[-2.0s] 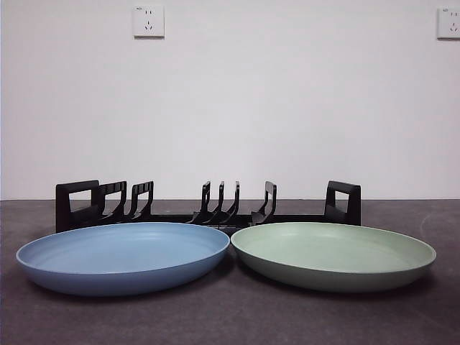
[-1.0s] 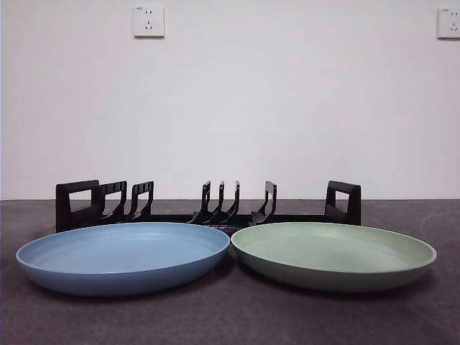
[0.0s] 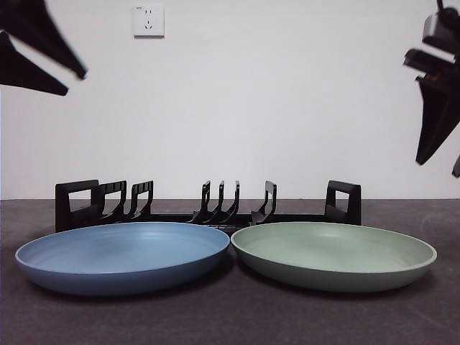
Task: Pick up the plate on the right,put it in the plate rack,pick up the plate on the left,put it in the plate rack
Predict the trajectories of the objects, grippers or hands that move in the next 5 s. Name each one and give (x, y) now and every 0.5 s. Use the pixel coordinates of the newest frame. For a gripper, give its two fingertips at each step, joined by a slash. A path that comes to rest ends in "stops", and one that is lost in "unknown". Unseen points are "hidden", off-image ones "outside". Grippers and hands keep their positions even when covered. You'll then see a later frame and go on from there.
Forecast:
green plate: (333, 256) (334, 256) (335, 237) (337, 187) (313, 143) (298, 121) (291, 117) (281, 108) (233, 82) (158, 70) (127, 102)
left gripper: (83, 75)/(66, 91) (142, 22)/(109, 54) (158, 23)/(134, 45) (169, 47)/(169, 48) (195, 105)/(207, 73) (217, 149)/(224, 98) (229, 150)/(229, 120) (247, 133)/(245, 117) (234, 80)/(230, 73) (165, 40)/(159, 38) (133, 71)/(125, 69)
right gripper: (419, 162)/(455, 175) (397, 227)/(423, 236) (401, 233)/(415, 236) (406, 176)/(415, 180) (387, 131)/(394, 136) (374, 113)/(382, 119) (372, 109)/(384, 119) (361, 66)/(386, 82) (348, 0)/(388, 21) outside (410, 0)/(421, 9)

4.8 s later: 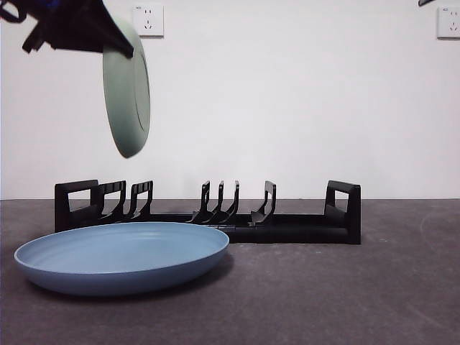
green plate: (126, 86) (127, 129) (124, 159) (130, 162) stops
blue plate: (123, 258) (123, 258) (123, 258) (123, 258) (123, 258) (137, 225) (200, 156) (252, 105) (256, 97) (258, 82) (261, 43)
left gripper: (132, 55)/(124, 53) (134, 99)/(127, 97) (133, 134)/(113, 138) outside outside outside (185, 100)/(196, 60) (195, 125)/(206, 78) (217, 126)/(221, 95) (249, 75)/(247, 66) (271, 0)/(265, 0)
right gripper: (410, 0)/(420, 4) (411, 0)/(423, 18) (396, 0)/(413, 17) (270, 101)/(299, 124) (213, 244)/(244, 260) (235, 216)/(248, 223) (289, 157)/(295, 160) (331, 110)/(338, 115) (340, 72)/(353, 99) (340, 47)/(358, 92) outside

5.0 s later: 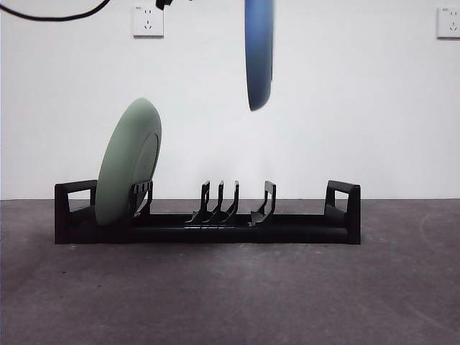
blue plate: (259, 42) (255, 85) (254, 124) (252, 154) (255, 161) (265, 165) stops
left gripper: (269, 0)/(262, 0) (265, 45)/(258, 46) (265, 88)/(258, 88) (267, 121)/(259, 120) (271, 140)/(253, 144) (278, 60)/(258, 78) outside outside outside outside outside

